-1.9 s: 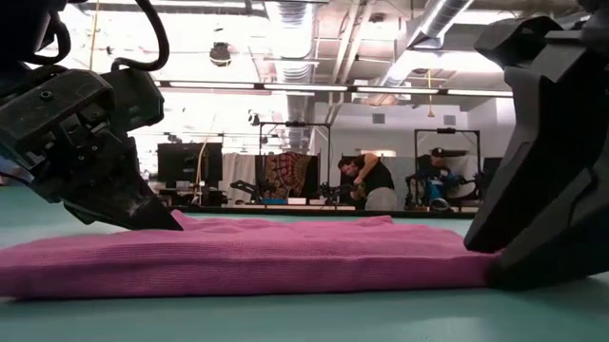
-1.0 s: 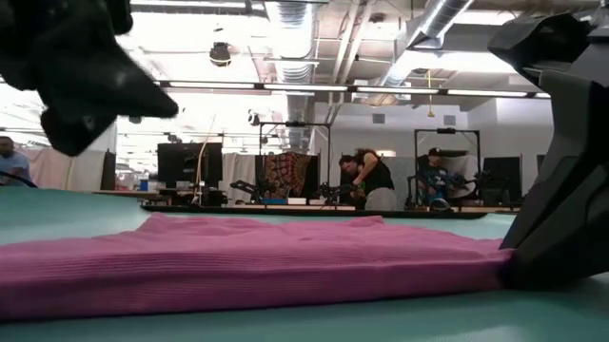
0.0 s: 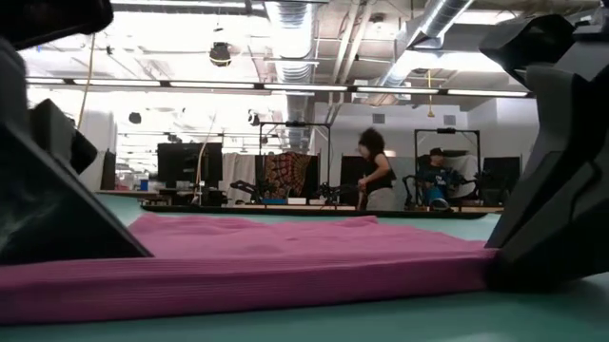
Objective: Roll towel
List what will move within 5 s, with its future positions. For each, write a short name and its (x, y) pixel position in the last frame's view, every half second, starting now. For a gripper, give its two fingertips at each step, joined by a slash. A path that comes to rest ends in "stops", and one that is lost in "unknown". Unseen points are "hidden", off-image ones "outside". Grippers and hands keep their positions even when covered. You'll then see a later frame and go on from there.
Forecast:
pink towel: (245, 261) (261, 258) (276, 255) (275, 251) (275, 247) (272, 243) (263, 239) (253, 235) stops
robot's left gripper: (140, 279)/(140, 279) (96, 314)/(96, 314) (63, 313)/(63, 313) (61, 310)/(61, 310) (81, 316)/(81, 316) (113, 230)/(113, 230) (145, 127)/(145, 127) outside outside (112, 117)/(50, 113) (110, 145)/(46, 151)
robot's right gripper: (486, 314)/(480, 304) (518, 154)/(495, 134) (466, 266)/(461, 250) outside outside (405, 308)/(399, 293) (360, 231)/(357, 222) (422, 66)/(420, 65) (445, 80)/(431, 87) (415, 155)/(381, 144) (383, 262)/(356, 231)

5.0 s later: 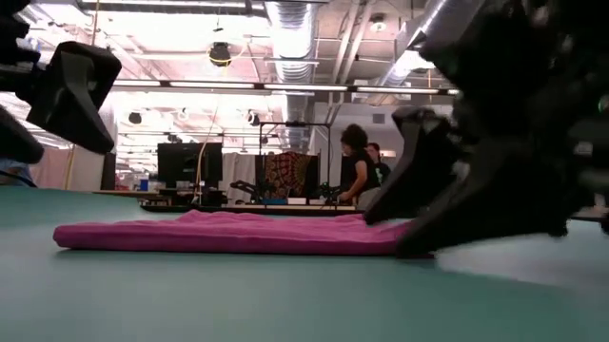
pink towel: (252, 235) (248, 235) (247, 235) (250, 235) (259, 233) (262, 229) (262, 224) (262, 219) (263, 212) (265, 219) (263, 224)
robot's left gripper: (110, 145)/(46, 151) (107, 226)/(42, 260) (88, 260)/(56, 280) (81, 265)/(80, 265) (87, 240)/(87, 240) (121, 161)/(121, 161) (142, 187)/(142, 187) (150, 186)/(150, 186) (159, 185)/(159, 185) (160, 213)/(160, 213) (155, 222)/(155, 222)
robot's right gripper: (383, 262)/(356, 231) (376, 309)/(354, 274) (377, 311)/(359, 282) (367, 294)/(363, 287) (375, 235)/(374, 235) (370, 209)/(369, 209) (357, 210)/(356, 210) (349, 203)/(349, 203) (343, 198)/(343, 198) (349, 216)/(349, 216) (350, 247)/(351, 247)

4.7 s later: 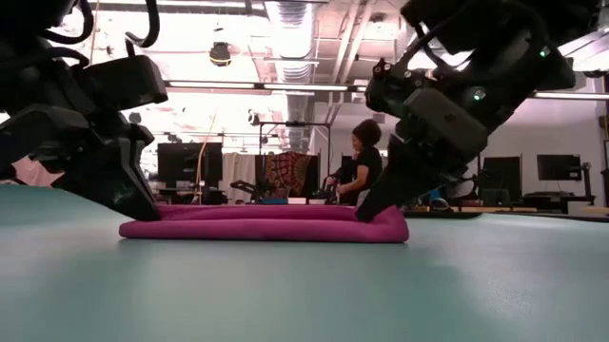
robot's left gripper: (158, 219)/(158, 219) (148, 220)/(146, 221) (159, 147)/(157, 147) (194, 188)/(194, 188) (189, 228)/(189, 228) (183, 234)/(183, 234) (183, 234)/(183, 234) (180, 237)/(180, 237) (181, 236)/(181, 236) (177, 241)/(177, 241) (176, 242)/(176, 242)
robot's right gripper: (350, 226)/(351, 227) (352, 251)/(352, 251) (352, 252)/(353, 252) (353, 253)/(353, 253) (352, 251)/(353, 250) (350, 195)/(352, 190) (347, 194)/(343, 183) (360, 240)/(358, 232) (350, 222)/(349, 214) (352, 202)/(341, 186) (363, 234)/(348, 213)

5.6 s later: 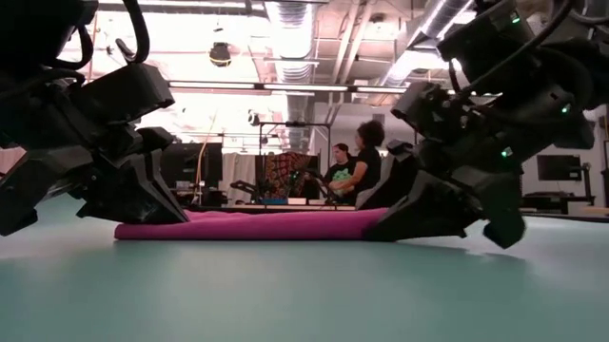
pink towel: (263, 225) (261, 224) (260, 223) (266, 222) (283, 220) (288, 219) (284, 217) (287, 214) stops
robot's left gripper: (172, 245)/(172, 245) (167, 248)/(167, 248) (163, 143)/(163, 143) (170, 217)/(170, 217) (155, 247)/(155, 247) (155, 255)/(155, 255) (138, 263)/(138, 263) (151, 132)/(151, 132) (160, 185)/(160, 185) (191, 186)/(191, 186) (161, 184)/(161, 184)
robot's right gripper: (363, 283)/(352, 257) (356, 292)/(353, 283) (352, 287)/(352, 286) (352, 291)/(351, 290) (371, 261)/(371, 261) (371, 228)/(371, 230) (357, 213)/(357, 214) (362, 220)/(363, 221) (365, 219)/(365, 221) (364, 213)/(365, 215) (364, 213)/(365, 215)

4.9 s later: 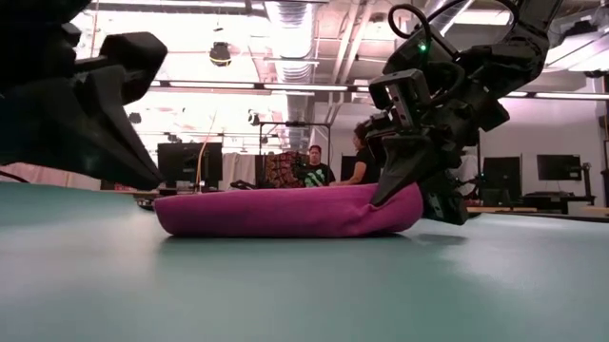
pink towel: (289, 212) (292, 211) (293, 209) (290, 206) (289, 207) (292, 209) (299, 212) (307, 216) (306, 216) (298, 213) (296, 210)
robot's left gripper: (165, 178)/(165, 178) (174, 218)/(174, 218) (202, 207)/(202, 207) (223, 201)/(223, 201) (231, 168)/(231, 168) (221, 195)/(221, 195) (240, 125)/(240, 125) (260, 203)/(260, 203) (239, 232)/(239, 232) (205, 255)/(205, 255) (188, 262)/(188, 262)
robot's right gripper: (364, 213)/(365, 215) (364, 210)/(365, 212) (367, 210)/(368, 212) (351, 197)/(352, 199) (353, 205)/(353, 207) (354, 205)/(355, 207) (364, 212)/(365, 214) (373, 219)/(373, 221) (371, 215)/(372, 217) (368, 220)/(369, 221) (365, 197)/(366, 199)

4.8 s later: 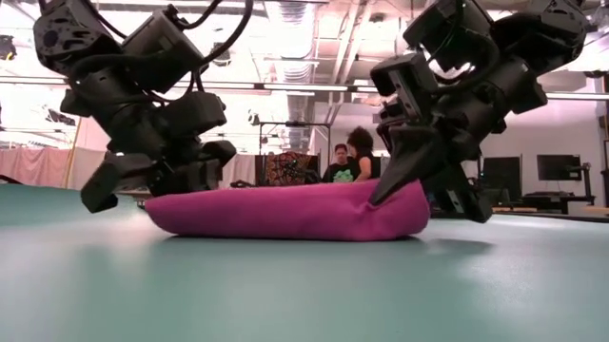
pink towel: (291, 211) (303, 208) (304, 207) (308, 210) (304, 207) (304, 206) (305, 207) (304, 210) (280, 212) stops
robot's left gripper: (195, 260)/(195, 260) (183, 264)/(183, 264) (191, 253)/(191, 253) (190, 208)/(190, 208) (207, 208)/(207, 208) (213, 220)/(213, 220) (224, 202)/(224, 202) (232, 163)/(232, 163) (219, 120)/(219, 120) (206, 178)/(206, 178) (201, 214)/(201, 214)
robot's right gripper: (365, 215)/(365, 216) (383, 217)/(384, 218) (386, 220)/(387, 221) (383, 217)/(384, 218) (376, 209)/(377, 210) (368, 201)/(369, 202) (372, 201)/(372, 202) (373, 210)/(373, 211) (356, 234)/(356, 235) (350, 226)/(351, 227) (352, 226)/(352, 226)

